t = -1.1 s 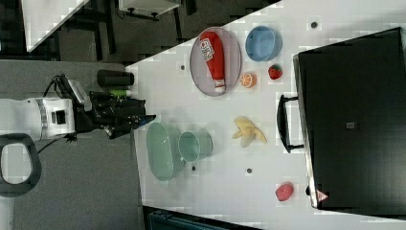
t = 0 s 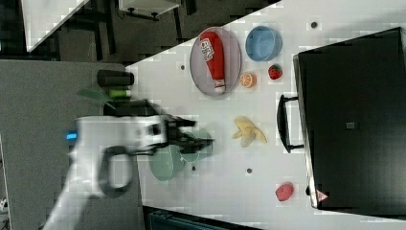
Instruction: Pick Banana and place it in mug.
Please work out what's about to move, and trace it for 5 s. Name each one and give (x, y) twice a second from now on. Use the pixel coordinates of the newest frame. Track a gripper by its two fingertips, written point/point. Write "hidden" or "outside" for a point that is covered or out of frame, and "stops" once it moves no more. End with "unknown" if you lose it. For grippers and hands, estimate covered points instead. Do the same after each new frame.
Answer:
peeled yellow toy banana: (248, 131) (249, 131) (250, 133) (251, 136) (226, 131) (200, 126) (167, 142) (154, 152) (166, 154) (183, 150) (193, 147)
black two-finger robot gripper: (214, 141)/(196, 123) (240, 141)/(229, 133) (257, 140)/(250, 138) (259, 138)/(255, 137) (235, 132)/(230, 132) (209, 128)/(204, 128) (175, 144)/(170, 143) (162, 155)/(155, 152) (174, 159)/(163, 153) (183, 161)/(169, 151) (183, 154)/(169, 141)

